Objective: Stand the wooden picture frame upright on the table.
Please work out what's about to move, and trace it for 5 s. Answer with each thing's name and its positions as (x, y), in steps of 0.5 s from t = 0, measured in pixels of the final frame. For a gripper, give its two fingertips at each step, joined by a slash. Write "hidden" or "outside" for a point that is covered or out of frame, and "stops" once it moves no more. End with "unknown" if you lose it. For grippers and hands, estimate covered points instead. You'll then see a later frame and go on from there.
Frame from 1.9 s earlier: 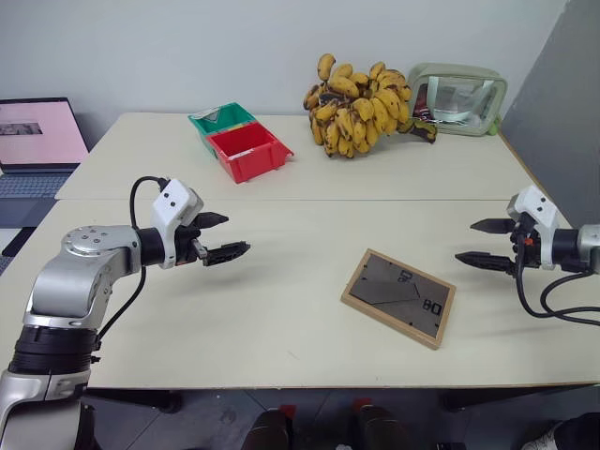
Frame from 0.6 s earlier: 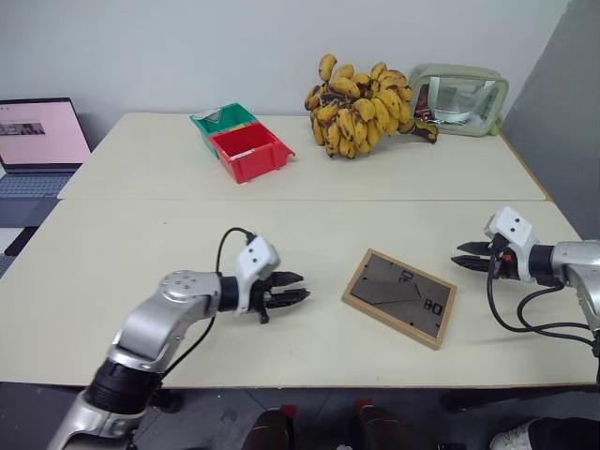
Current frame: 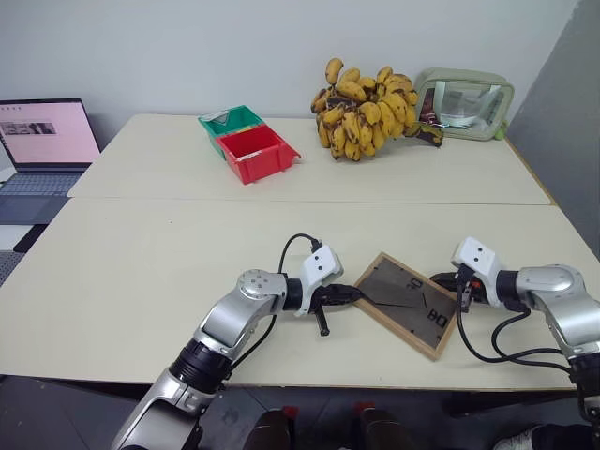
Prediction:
wooden picture frame: (408, 303) (399, 305) (388, 299) (366, 295) (359, 294) (346, 291) (332, 279) (329, 276) (341, 278) (340, 278) (331, 280)
left gripper: (363, 295)/(361, 292) (342, 313)/(341, 309) (348, 298)/(347, 294) (331, 285)/(329, 282) (304, 296)/(303, 294) (307, 296)/(305, 293) (301, 278)/(299, 275) (296, 278)/(294, 276) (307, 297)/(307, 294) (294, 289)/(290, 291) (314, 300)/(307, 305)
right gripper: (429, 279)/(431, 277) (422, 284)/(424, 282) (413, 286)/(415, 283) (395, 288)/(396, 285) (389, 289)/(390, 286) (376, 282)/(378, 279) (363, 276)/(364, 273) (373, 274)/(375, 271) (387, 263)/(389, 262) (381, 264)/(383, 262) (360, 271)/(361, 269)

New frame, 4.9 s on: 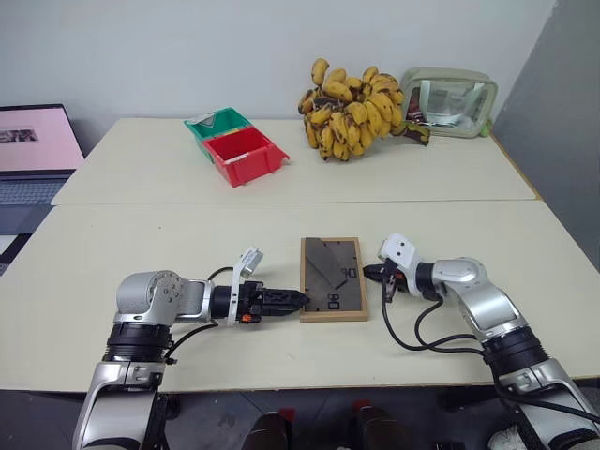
wooden picture frame: (333, 278) (325, 284) (323, 282) (313, 241) (307, 214) (311, 213) (314, 219) (320, 217) (331, 221) (338, 236) (328, 207)
left gripper: (310, 300)/(304, 305) (330, 299)/(321, 306) (328, 299)/(322, 304) (311, 262)/(307, 266) (305, 238)/(302, 243) (308, 238)/(304, 242) (307, 244)/(304, 247) (310, 239)/(305, 242) (319, 240)/(313, 244) (324, 251)/(317, 256) (296, 248)/(289, 253)
right gripper: (362, 271)/(363, 269) (351, 273)/(352, 270) (346, 274)/(348, 272) (358, 246)/(363, 236) (349, 227)/(359, 207) (321, 227)/(335, 198) (335, 232)/(346, 199) (371, 200)/(370, 214) (356, 177)/(358, 219) (345, 190)/(350, 211) (337, 202)/(340, 201)

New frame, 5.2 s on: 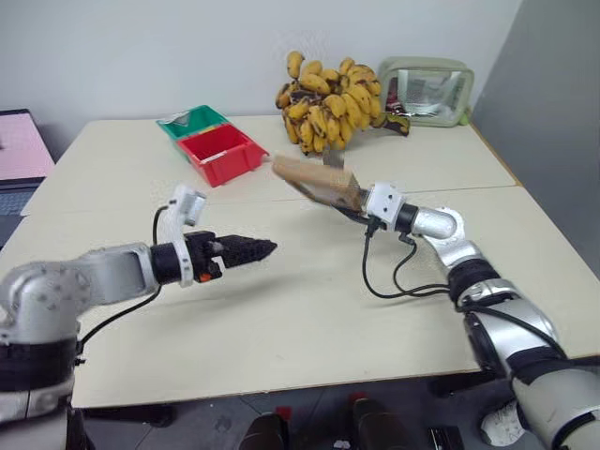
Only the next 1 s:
wooden picture frame: (320, 185) (311, 197) (317, 208)
left gripper: (277, 245)/(269, 249) (284, 254)/(251, 236) (278, 247)/(246, 228)
right gripper: (330, 204)/(334, 197) (309, 231)/(315, 226) (313, 256)/(324, 238)

